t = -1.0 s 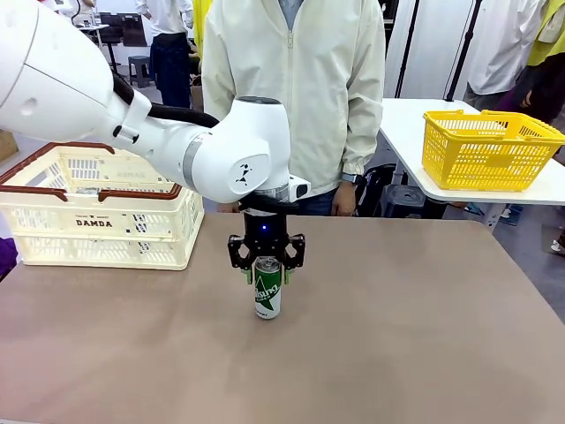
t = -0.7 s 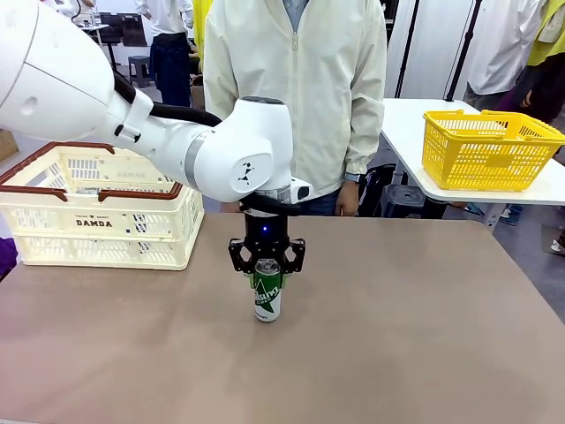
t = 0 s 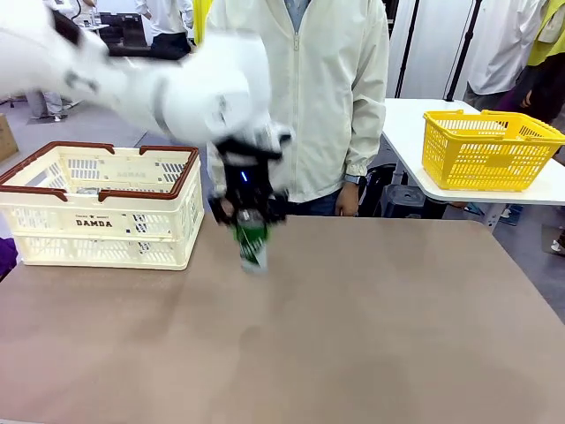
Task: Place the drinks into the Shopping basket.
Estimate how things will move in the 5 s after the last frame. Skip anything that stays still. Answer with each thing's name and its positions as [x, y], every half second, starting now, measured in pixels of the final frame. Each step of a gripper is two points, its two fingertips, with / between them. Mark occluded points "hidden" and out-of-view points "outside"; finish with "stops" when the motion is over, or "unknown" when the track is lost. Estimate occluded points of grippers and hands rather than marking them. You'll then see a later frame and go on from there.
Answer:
green and white soda can: [252, 241] [171, 143] [130, 160] [135, 159] [135, 157] [135, 155] [139, 168] [146, 192] [152, 210] stops
robot's left gripper: [269, 244]/[241, 244] [183, 130]/[154, 132] [141, 159]/[117, 169] [147, 151]/[121, 160] [146, 143]/[120, 147] [146, 142]/[122, 143] [150, 176]/[127, 177] [155, 195]/[133, 197] [160, 186]/[129, 189] [157, 172]/[121, 176] [108, 101]/[82, 123]

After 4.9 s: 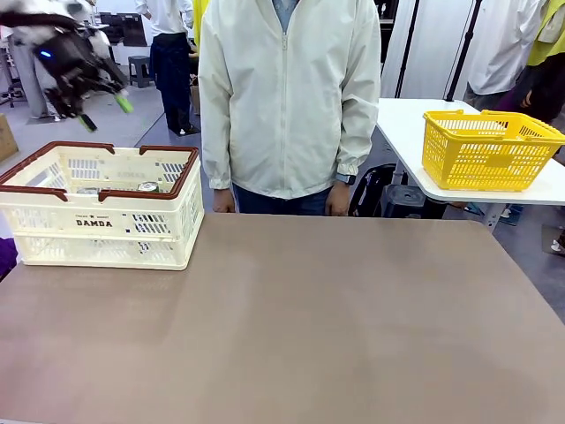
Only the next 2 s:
robot's left gripper: [127, 113]/[95, 130] outside/[11, 149] outside/[0, 194] stops

